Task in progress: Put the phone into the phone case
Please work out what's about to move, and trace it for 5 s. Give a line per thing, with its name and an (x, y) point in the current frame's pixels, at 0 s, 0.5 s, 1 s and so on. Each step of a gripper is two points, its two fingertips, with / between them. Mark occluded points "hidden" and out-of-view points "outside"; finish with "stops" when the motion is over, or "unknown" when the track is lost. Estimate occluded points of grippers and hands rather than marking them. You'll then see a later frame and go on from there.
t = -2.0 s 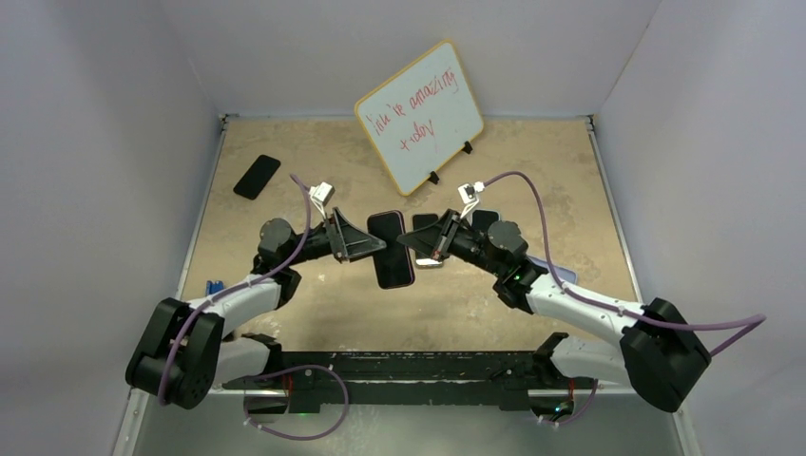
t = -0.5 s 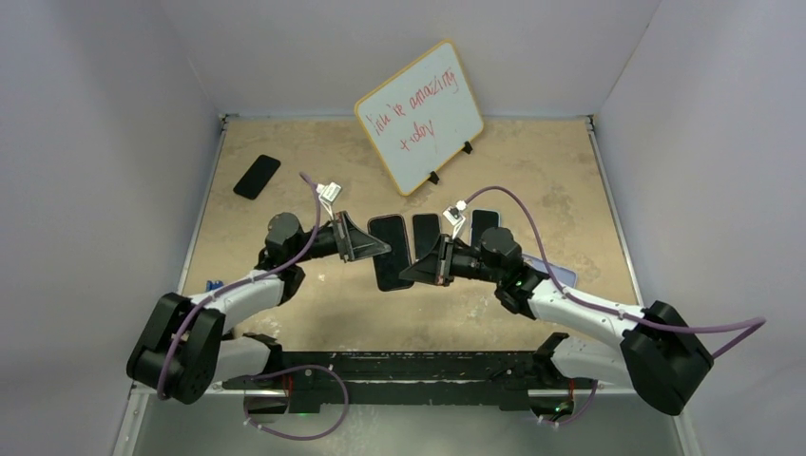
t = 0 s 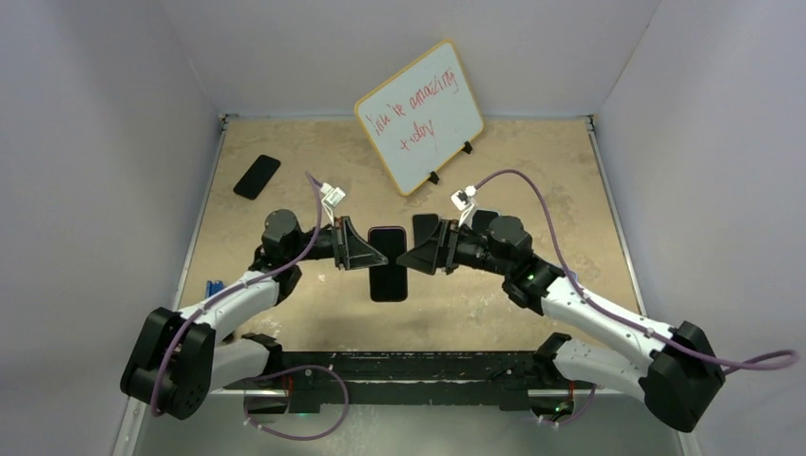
robot's left gripper: (387, 258)/(388, 259) (386, 266)/(385, 268) (386, 262)/(386, 264) (383, 242)/(386, 246) (385, 242)/(386, 246) (382, 242)/(383, 244) (375, 238)/(383, 246) (381, 252)/(384, 256) (383, 254)/(384, 255) (382, 252)/(383, 253) (380, 259)/(382, 258)
robot's right gripper: (398, 258)/(410, 255) (390, 253)/(400, 248) (396, 246)/(396, 246) (397, 254)/(397, 254) (396, 260)/(397, 259) (397, 258)/(397, 258) (402, 252)/(402, 252) (402, 249)/(402, 249) (403, 245)/(405, 244) (403, 242)/(404, 242) (399, 249)/(400, 248)

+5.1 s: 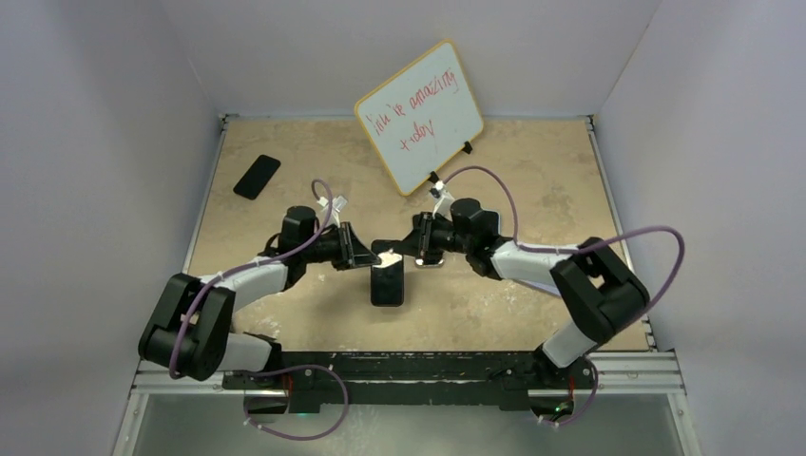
black phone in dark case: (387, 273) (383, 272) (382, 266) (377, 251) (373, 236) stops
lavender phone case: (545, 277) (545, 277) (545, 277) (545, 277) (545, 277) (540, 282) (529, 284) (490, 288) (452, 293) (424, 295) (421, 293)
robot's left gripper: (378, 260)/(380, 260) (372, 260)/(375, 259) (371, 251)/(374, 250) (365, 231)/(367, 229) (348, 216)/(360, 207) (330, 222)/(355, 211) (323, 236)/(349, 230) (320, 237)/(347, 232) (314, 239)/(343, 233) (303, 217)/(334, 211) (295, 195)/(327, 188)
robot's right gripper: (395, 249)/(398, 249) (394, 253)/(404, 251) (429, 240)/(447, 243) (495, 244)/(510, 253) (513, 258)/(521, 264) (514, 262)/(517, 264) (503, 264)/(503, 264) (451, 280)/(451, 280) (412, 282)/(412, 282) (399, 272)/(399, 272) (388, 244)/(407, 265)

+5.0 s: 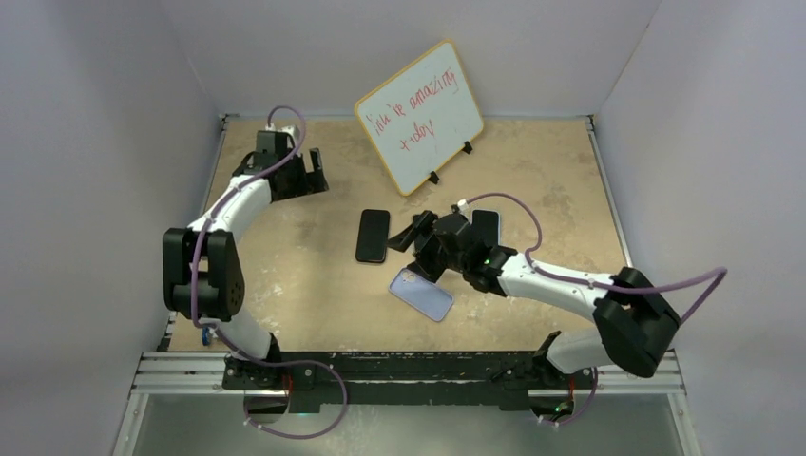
black phone: (257, 176) (257, 176) (257, 176) (257, 176) (259, 183) (251, 195) (243, 202) (241, 202) (241, 202) (241, 202) (261, 210)
robot's left gripper: (294, 194)/(326, 187) (246, 175)/(280, 169) (236, 163)/(268, 155) (251, 162)/(279, 151) (266, 164)/(290, 151) (269, 192)/(294, 178) (254, 199)/(284, 184) (231, 197)/(265, 185) (226, 202)/(259, 192) (225, 204)/(257, 193) (236, 208)/(260, 198)
robot's right gripper: (388, 243)/(408, 264) (403, 240)/(428, 255) (407, 242)/(434, 255) (409, 242)/(437, 255) (411, 240)/(439, 254) (417, 241)/(444, 255) stops

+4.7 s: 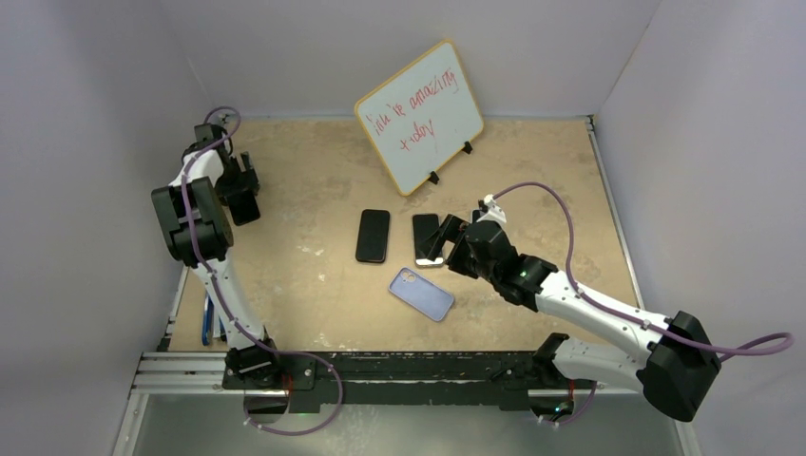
black phone: (241, 202) (271, 214) (302, 228) (337, 245) (342, 245) (344, 246) (353, 250) (396, 256) (429, 263) (439, 268) (439, 272)
robot's left gripper: (228, 204)/(256, 194) (244, 212)/(267, 201) (298, 226)/(320, 215) (328, 246)/(347, 235) (335, 245)/(351, 234) (337, 245)/(352, 233) (336, 249)/(354, 236) (344, 248)/(360, 239) (373, 266)/(387, 262) (383, 285)/(394, 284) (392, 284)/(395, 284)
robot's right gripper: (421, 245)/(450, 257) (420, 246)/(447, 257) (417, 248)/(439, 257) (390, 254)/(407, 261) (354, 258)/(367, 261) (348, 256)/(355, 258) (357, 262)/(358, 262) (409, 263)/(409, 263) (441, 276)/(441, 276) (448, 280)/(448, 280) (449, 284)/(449, 284)

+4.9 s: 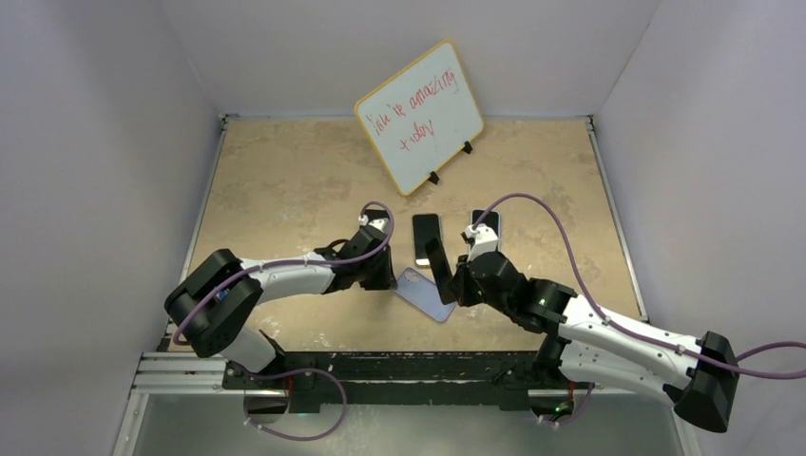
black phone: (441, 271) (423, 282) (403, 301) (401, 303) (398, 303) stops
lavender phone case: (424, 295) (411, 292) (396, 303) stops
robot's left gripper: (392, 284)/(396, 284) (382, 276)/(383, 277) (370, 280)/(371, 281) (355, 264)/(369, 265) (361, 292)/(376, 290) (368, 292)/(382, 290) (365, 292)/(382, 289) (360, 297)/(378, 294) stops
robot's right gripper: (449, 284)/(449, 284) (433, 295)/(433, 295) (416, 311)/(416, 311) (410, 316)/(410, 316) (410, 309)/(410, 309) (404, 309)/(404, 309) (400, 307)/(400, 307) (398, 306)/(398, 306) (399, 307)/(402, 307) (399, 290)/(412, 287) (402, 295)/(405, 294)

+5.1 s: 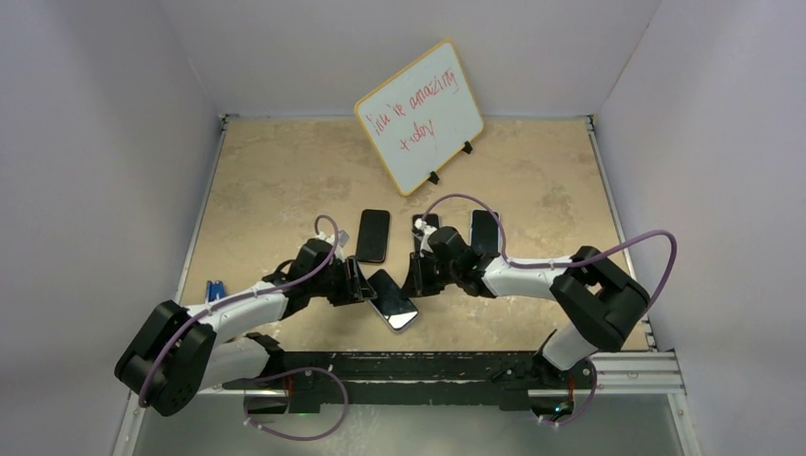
black phone: (392, 300) (392, 301) (391, 301) (387, 307) (384, 311) (383, 311) (381, 311) (381, 311) (387, 300) (399, 268) (401, 271)
lavender phone case: (392, 300) (392, 301) (391, 301) (387, 307) (384, 311) (383, 311) (381, 311) (381, 311) (387, 301) (399, 268) (401, 271)
robot's left gripper: (364, 297)/(376, 294) (366, 298)/(375, 296) (365, 300)/(374, 297) (366, 303)/(371, 301) (365, 307)/(370, 305) (365, 309)/(369, 308) (365, 310)/(369, 308) (364, 311)/(370, 308) (365, 298)/(381, 292) (384, 272)/(394, 269) (394, 266)/(398, 264)
robot's right gripper: (400, 294)/(403, 294) (391, 299)/(403, 298) (385, 299)/(406, 297) (378, 295)/(396, 296) (380, 304)/(393, 308) (375, 297)/(384, 302) (378, 301)/(383, 303) (379, 299)/(384, 301) (389, 287)/(390, 288) (404, 259)/(404, 259) (405, 259)/(405, 259)

